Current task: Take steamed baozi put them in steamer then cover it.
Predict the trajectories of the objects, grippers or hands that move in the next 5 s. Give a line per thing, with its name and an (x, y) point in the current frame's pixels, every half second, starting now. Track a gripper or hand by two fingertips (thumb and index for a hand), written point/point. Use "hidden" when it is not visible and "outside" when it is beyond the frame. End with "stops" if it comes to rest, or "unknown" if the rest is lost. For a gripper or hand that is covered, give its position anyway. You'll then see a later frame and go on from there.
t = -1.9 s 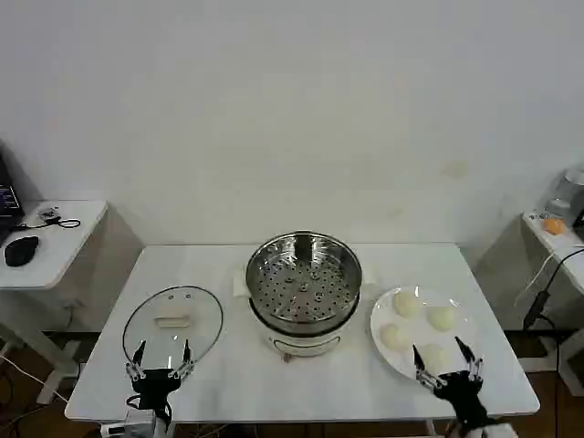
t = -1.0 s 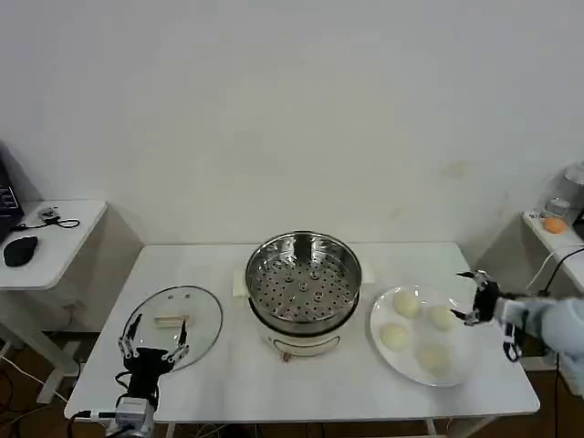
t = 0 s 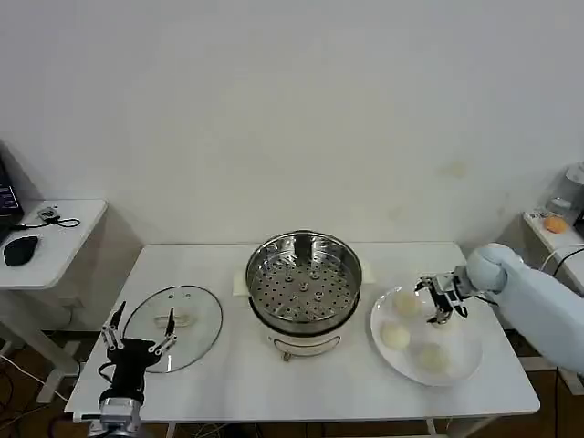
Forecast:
white baozi: (406, 304) (406, 304) (411, 294) (408, 267) (366, 232) (319, 237) (296, 257) (292, 262) stops
robot's left gripper: (131, 299)/(172, 305) (126, 300)/(168, 306) (127, 299)/(169, 305) (127, 301)/(168, 307) (121, 298)/(163, 304) (110, 300)/(152, 305) (112, 299)/(155, 304) (113, 296)/(155, 301) (115, 296)/(157, 300) (135, 289)/(175, 296) (141, 285)/(180, 292)
robot's right gripper: (418, 321)/(409, 295) (412, 317)/(405, 297) (416, 311)/(408, 292) (411, 264)/(403, 244) (355, 234)/(343, 214) (315, 253)/(298, 239) (306, 267)/(286, 258) (307, 268)/(281, 259) (327, 240)/(302, 222) (416, 277)/(400, 248) (428, 334)/(417, 304)

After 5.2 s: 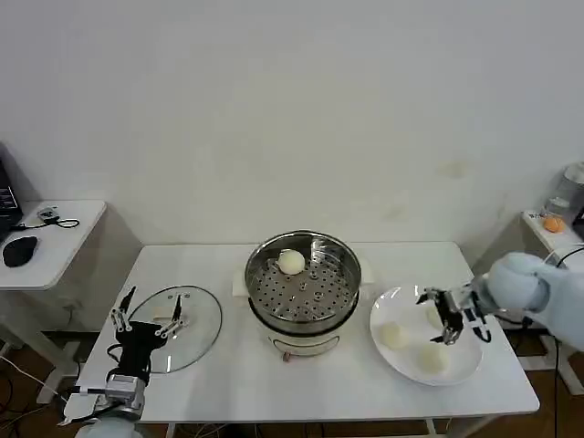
white baozi: (394, 336) (394, 336) (394, 335) (398, 323) (396, 280) (334, 240) (285, 261) (272, 283) (272, 287) stops
robot's left gripper: (140, 285)/(179, 292) (138, 286)/(177, 293) (135, 286)/(174, 292) (133, 286)/(173, 293) (137, 281)/(177, 289) (126, 274)/(167, 281) (116, 274)/(158, 280) (114, 273)/(157, 279) (117, 275)/(159, 281) (126, 278)/(167, 285) (130, 284)/(171, 291)
robot's right gripper: (423, 343)/(412, 313) (409, 353)/(400, 324) (395, 349)/(388, 327) (406, 336)/(398, 314) (399, 279)/(392, 255) (322, 255)/(316, 232) (278, 282)/(274, 259) (269, 302)/(266, 281) (282, 290)/(276, 261) (364, 281)/(354, 249) (444, 327)/(431, 294)

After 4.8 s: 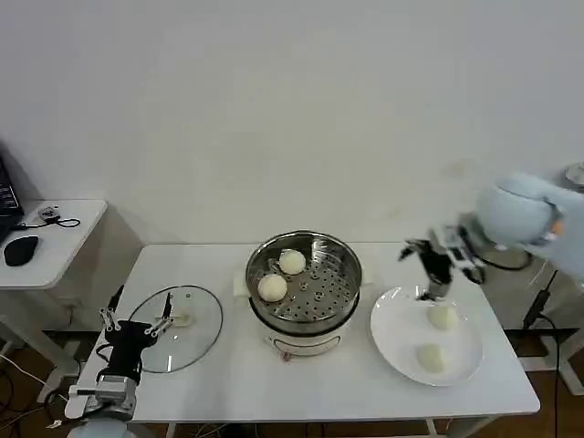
white baozi: (433, 358) (433, 358) (433, 358) (435, 358) (436, 358) (418, 318) (383, 258) (345, 256) (307, 293) (306, 303) (306, 308)
robot's left gripper: (129, 283)/(169, 290) (133, 287)/(173, 294) (129, 290)/(170, 297) (127, 291)/(167, 298) (127, 291)/(167, 297) (125, 289)/(165, 295) (123, 287)/(164, 293) (110, 291)/(152, 297) (102, 295)/(144, 300) stops
robot's right gripper: (421, 307)/(408, 274) (465, 355)/(450, 322) (451, 375)/(436, 343) (441, 376)/(428, 346) (438, 374)/(429, 352) (442, 321)/(434, 298) (398, 255)/(390, 233) (326, 267)/(312, 247) (316, 307)/(296, 291) (317, 319)/(295, 306) (321, 309)/(293, 292)

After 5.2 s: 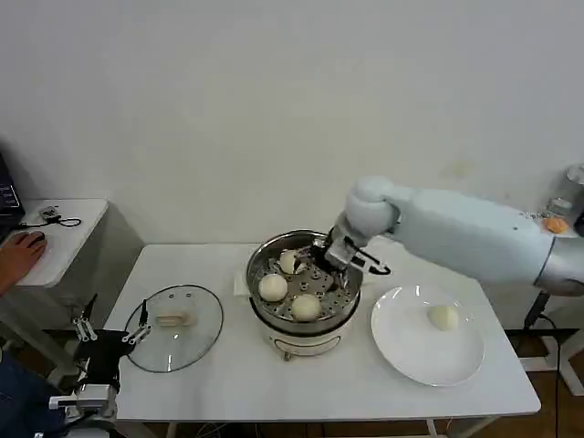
white baozi: (443, 317) (443, 317) (443, 317) (443, 317) (443, 317) (442, 316) (447, 296) (414, 262) (359, 237) (330, 261) (330, 278)
robot's left gripper: (102, 292)/(145, 296) (108, 287)/(149, 293) (119, 284)/(159, 290) (113, 285)/(153, 291) (109, 289)/(150, 295) (109, 291)/(150, 296) (109, 288)/(150, 294) (109, 285)/(150, 291) (102, 286)/(144, 291) stops
robot's right gripper: (322, 294)/(296, 275) (379, 264)/(361, 237) (454, 295)/(442, 265) (463, 323)/(454, 294) (447, 333)/(439, 306) (444, 332)/(437, 309) (450, 317)/(444, 295) (423, 259)/(419, 236) (348, 252)/(346, 228) (327, 279)/(326, 256) (328, 294)/(328, 266)

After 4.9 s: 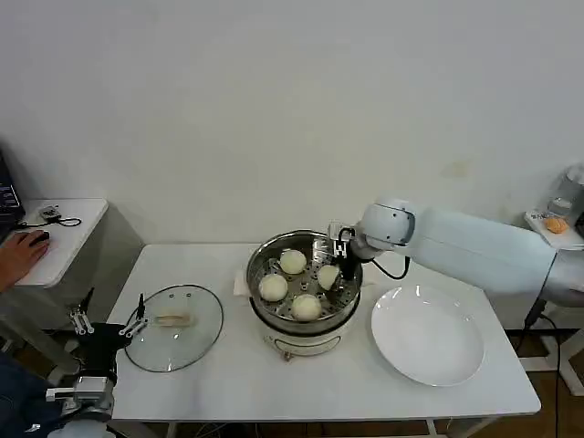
round glass lid: (172, 328) (172, 328) (172, 328) (172, 328) (172, 328) (172, 328) (172, 327) (167, 322) (163, 316) (155, 301) (164, 272)
human hand: (20, 235)/(42, 232) (21, 233)/(43, 232) (19, 235)/(41, 232) (16, 234)/(36, 231) (2, 233)/(14, 226) outside outside outside outside outside outside
robot's left gripper: (99, 285)/(142, 290) (99, 287)/(142, 291) (103, 289)/(145, 292) (108, 299)/(148, 304) (139, 304)/(162, 321) (161, 309)/(170, 329) (172, 299)/(178, 318) (175, 301)/(175, 301) (175, 299)/(175, 299) (160, 282)/(160, 282) (159, 246)/(159, 246)
robot's right gripper: (327, 291)/(327, 269) (324, 281)/(327, 253) (306, 239)/(318, 209) (332, 199)/(363, 179) (490, 240)/(533, 238) (537, 270)/outside (544, 285)/outside (541, 292)/outside (535, 293)/outside (521, 292)/(570, 293) (498, 299)/(545, 298)

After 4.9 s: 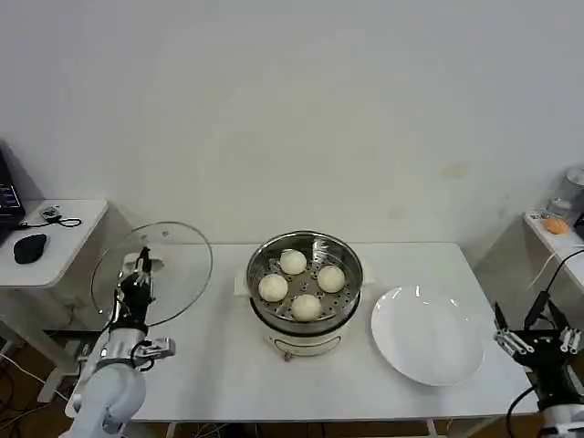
round glass lid: (151, 275) (214, 263) (268, 261) (287, 269) (299, 273) (304, 275) stops
robot's left gripper: (152, 253)/(152, 253) (215, 238)/(215, 238) (275, 236)/(275, 236) (298, 243)/(298, 243) (309, 247)/(309, 247) (315, 248)/(315, 248) (316, 238)/(316, 261) (313, 236)/(315, 259) (303, 240)/(307, 263) (247, 238)/(274, 257) (165, 276)/(204, 281)
robot's right gripper: (503, 298)/(550, 297) (484, 299)/(529, 297) (472, 302)/(517, 299) (461, 305)/(504, 301) (452, 305)/(494, 301) (448, 306)/(490, 302) (443, 307)/(485, 302) (440, 307)/(482, 302) (439, 310)/(480, 304) (435, 314)/(475, 307) (428, 321)/(467, 315)

